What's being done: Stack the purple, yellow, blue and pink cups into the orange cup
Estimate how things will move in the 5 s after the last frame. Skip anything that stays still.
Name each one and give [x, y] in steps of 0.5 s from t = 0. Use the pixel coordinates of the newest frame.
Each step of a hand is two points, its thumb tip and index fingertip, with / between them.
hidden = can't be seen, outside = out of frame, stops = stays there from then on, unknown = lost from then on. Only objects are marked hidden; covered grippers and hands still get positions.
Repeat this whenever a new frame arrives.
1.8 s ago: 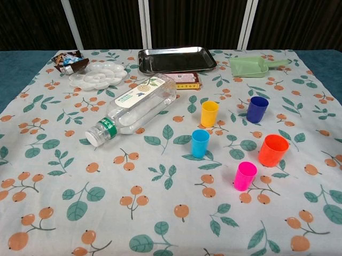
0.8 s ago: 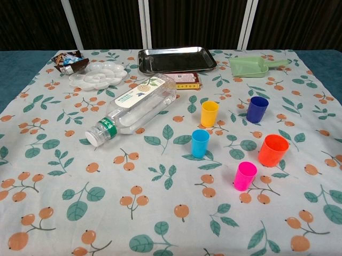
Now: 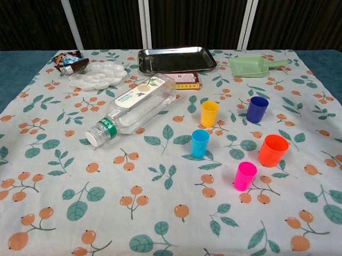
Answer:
purple cup: [257, 110] [257, 110] [257, 110] [257, 110] [257, 110] [257, 110] [258, 111] [258, 103] [289, 101] [300, 115] [307, 126]
silver and black robot hand: outside [309, 85]/[286, 55] [286, 102]/[267, 79] [269, 107]/[255, 89] [260, 106]/[249, 92] [259, 109]/[249, 97] [261, 111]/[254, 99] [262, 103]/[255, 91] [296, 100]/[281, 89] [311, 116]/[292, 102] [319, 129]/[297, 113]

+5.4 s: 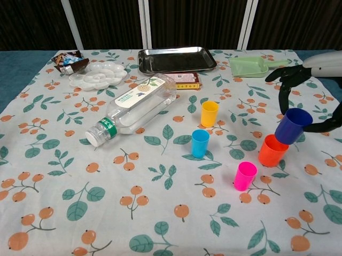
purple cup: [293, 126] [286, 129] [278, 143] [274, 150] stops
silver and black robot hand: [304, 129]/[284, 114] [296, 132]/[278, 117] [296, 139]/[265, 106] [297, 129]/[260, 86] [298, 102]/[265, 60] [256, 99]/[232, 68] [226, 105]/[209, 82] [219, 111]/[206, 92] [215, 113]/[204, 97] [212, 116]/[203, 102] [211, 116]/[204, 103]

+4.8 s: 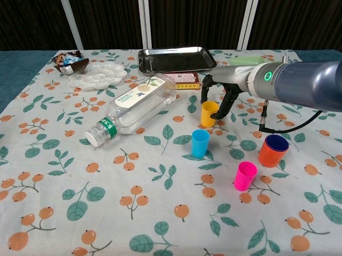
yellow cup: [209, 114] [208, 114] [214, 104] [271, 98] [299, 115] [294, 125] [284, 129] [281, 132] [282, 135] [275, 148] [275, 148]
silver and black robot hand: [211, 116]/[204, 103] [210, 116]/[204, 103] [216, 106]/[210, 92] [278, 99]/[263, 87] [309, 118]/[291, 104] [303, 127]/[286, 113] [293, 132]/[277, 118] [289, 136]/[273, 122] [290, 138]/[274, 124] [293, 139]/[259, 97] [261, 119]/[230, 88]

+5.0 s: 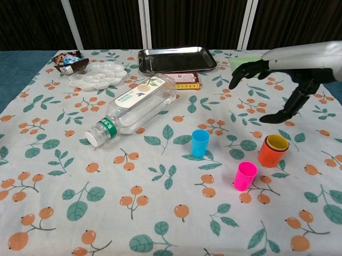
light blue cup: [200, 143] [200, 143] [200, 143] [200, 143] [200, 143] [200, 143] [200, 143] [201, 144] [206, 133] [263, 121] [293, 126]
silver and black robot hand: [261, 119]/[230, 88] [227, 124]/[204, 97] [208, 135]/[189, 110] [212, 141]/[193, 117] [209, 144]/[193, 124] [207, 146]/[195, 129] [205, 146]/[194, 131] [203, 145]/[196, 132] [209, 134]/[201, 120] [269, 121]/[258, 107] [302, 125]/[289, 111]

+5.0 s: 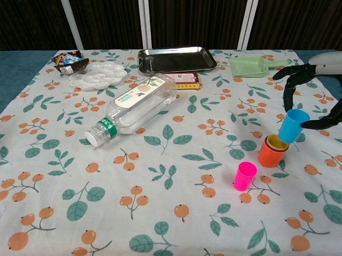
light blue cup: [293, 126] [291, 132] [284, 138] [277, 147] stops
silver and black robot hand: [302, 125]/[289, 111] [297, 132]/[284, 118] [291, 139]/[279, 125] [293, 136]/[266, 104] [292, 159]/[258, 123] [276, 177]/[247, 145] [265, 182]/[240, 153] [260, 183]/[239, 159] [258, 182]/[240, 161] [256, 180]/[240, 162] [254, 180]/[242, 163]

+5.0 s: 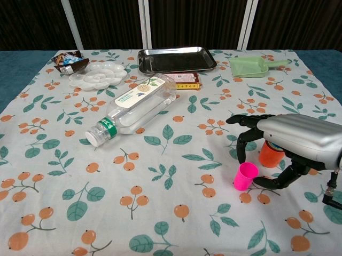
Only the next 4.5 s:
pink cup: [246, 177] [250, 166] [274, 128] [279, 124] [285, 131] [284, 137] [275, 148] stops
silver and black robot hand: [254, 180]/[242, 163] [258, 170]/[246, 153] [284, 128]/[271, 112] [289, 123]/[277, 108] [294, 131]/[282, 116] [296, 136]/[279, 116] [300, 132]/[271, 88] [319, 105]/[294, 53] outside outside

